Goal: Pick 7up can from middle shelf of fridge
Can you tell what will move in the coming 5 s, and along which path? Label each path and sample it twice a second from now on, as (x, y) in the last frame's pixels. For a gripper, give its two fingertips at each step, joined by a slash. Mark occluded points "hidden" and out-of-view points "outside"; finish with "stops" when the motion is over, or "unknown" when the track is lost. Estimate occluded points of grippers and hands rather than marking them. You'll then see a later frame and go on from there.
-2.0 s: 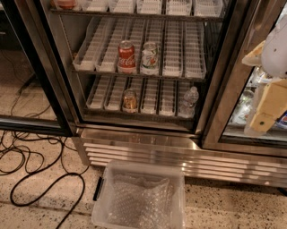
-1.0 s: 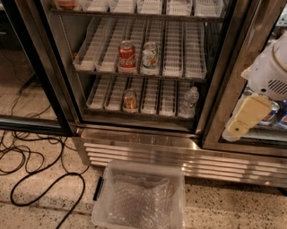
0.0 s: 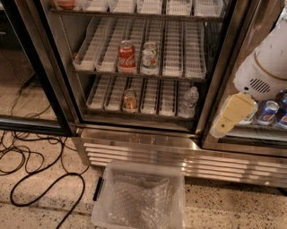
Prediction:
robot gripper: (215, 135)/(217, 123) (189, 124)/(191, 115) (170, 110)/(174, 105) (167, 109)/(171, 104) (155, 106)/(159, 100) (144, 94)/(148, 90) (141, 90)/(145, 86) (135, 90)/(139, 86) (132, 86)/(136, 82) (135, 78)/(139, 75) (137, 74)/(141, 71)

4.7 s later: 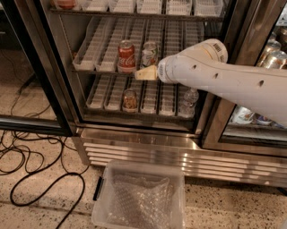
robot gripper: (136, 76)/(140, 72) (138, 74)/(142, 70) (138, 71)/(143, 68) (138, 67)/(143, 64) (138, 63)/(144, 61) (137, 60)/(144, 57) (135, 57)/(145, 54) (133, 57)/(147, 52) (131, 59)/(148, 52) (133, 63)/(149, 53) (133, 67)/(147, 54)

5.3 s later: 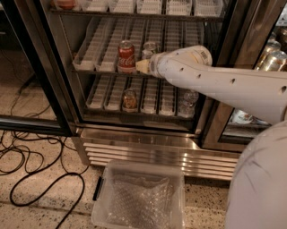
white 7up can: (150, 58) (150, 58) (150, 58) (149, 57) (149, 57) (149, 57) (150, 56) (148, 54) (145, 47) (143, 52) (142, 61)
robot gripper: (136, 66)/(146, 54) (139, 62)/(148, 53) (140, 59)/(152, 52) (139, 57)/(154, 52) (138, 56)/(155, 51) (138, 55)/(156, 51) (141, 54)/(157, 51) (138, 51)/(155, 49) (135, 43)/(153, 42) (133, 48)/(151, 46) (133, 55)/(151, 55)

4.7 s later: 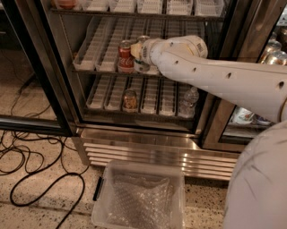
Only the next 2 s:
white 7up can: (143, 54) (142, 65) (142, 75) (141, 87) (137, 102)
robot gripper: (133, 49)/(151, 48) (133, 58)/(151, 58) (133, 67)/(151, 68) (132, 77)/(150, 80) (129, 89)/(147, 93)

